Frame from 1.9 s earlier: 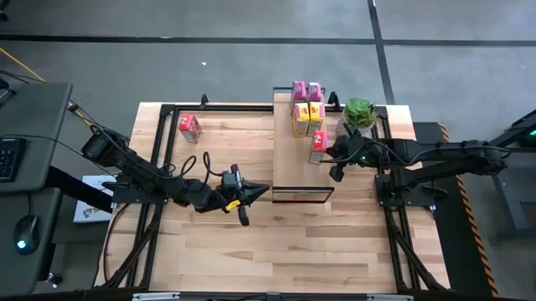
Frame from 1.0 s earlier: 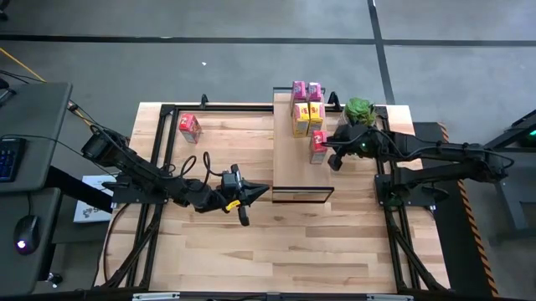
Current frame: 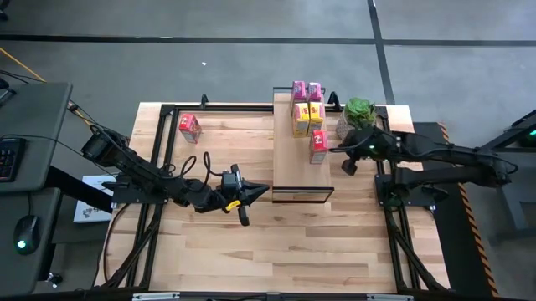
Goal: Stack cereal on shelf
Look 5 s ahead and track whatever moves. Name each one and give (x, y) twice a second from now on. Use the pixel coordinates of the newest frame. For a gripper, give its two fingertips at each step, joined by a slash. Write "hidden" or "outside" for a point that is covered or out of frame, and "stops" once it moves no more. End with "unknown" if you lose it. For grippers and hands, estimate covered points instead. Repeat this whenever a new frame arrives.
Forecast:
red cereal box: (190, 129) (190, 129) (190, 129) (190, 129) (190, 129) (190, 129) (190, 129) (190, 129) (225, 112) (277, 143) (292, 150)
robot's left gripper: (269, 187)/(269, 187) (268, 166)/(268, 166) (225, 104)/(232, 107) (199, 103)/(212, 107) (180, 118)/(194, 119) (177, 122)/(190, 122) (182, 126)/(194, 125) (184, 126)/(192, 125) (215, 110)/(221, 111) (268, 136)/(272, 144) (289, 148)/(291, 156)
robot's right gripper: (338, 146)/(338, 146) (354, 123)/(354, 123) (351, 115)/(351, 115) (342, 131)/(342, 131) (343, 135)/(343, 135) stops

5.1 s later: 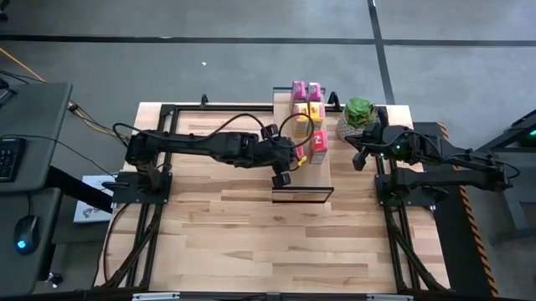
robot's left gripper: (289, 149)/(292, 158) (291, 143)/(294, 156) (293, 140)/(296, 154) (287, 136)/(293, 148) (288, 167)/(288, 168) (295, 166)/(295, 166) (288, 160)/(288, 160) (283, 151)/(283, 151) (282, 142)/(282, 142) (287, 142)/(287, 142) (291, 151)/(291, 151)
robot's right gripper: (344, 138)/(344, 138) (344, 138)/(344, 138) (344, 138)/(344, 138) (342, 139)/(342, 139) (360, 137)/(360, 137) (367, 137)/(367, 137) (362, 139)/(362, 139) stops

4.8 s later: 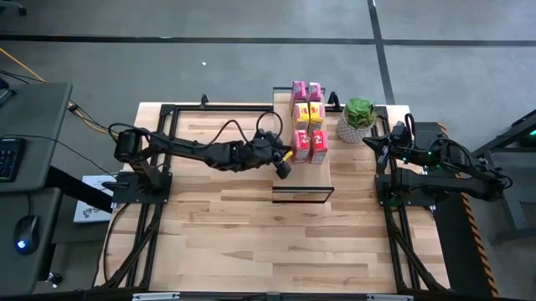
robot's left gripper: (290, 147)/(290, 147) (289, 144)/(289, 144) (292, 141)/(292, 141) (293, 153)/(294, 153) (292, 149)/(292, 149) (278, 136)/(278, 136) (244, 157)/(244, 157) (220, 162)/(220, 162) (218, 169)/(218, 169) (211, 169)/(211, 169) (212, 168)/(212, 168)
robot's right gripper: (362, 139)/(362, 139) (362, 139)/(362, 139) (362, 139)/(362, 139) (362, 139)/(362, 139) (362, 139)/(362, 139) (362, 139)/(362, 139) (362, 139)/(362, 139) (361, 141)/(361, 141) (359, 145)/(359, 145) (359, 145)/(359, 145) (368, 150)/(368, 150)

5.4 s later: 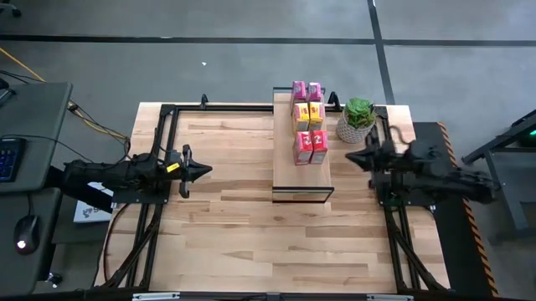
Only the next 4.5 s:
robot's right gripper: (347, 155)/(347, 154) (336, 155)/(336, 155) (333, 159)/(333, 159) stops

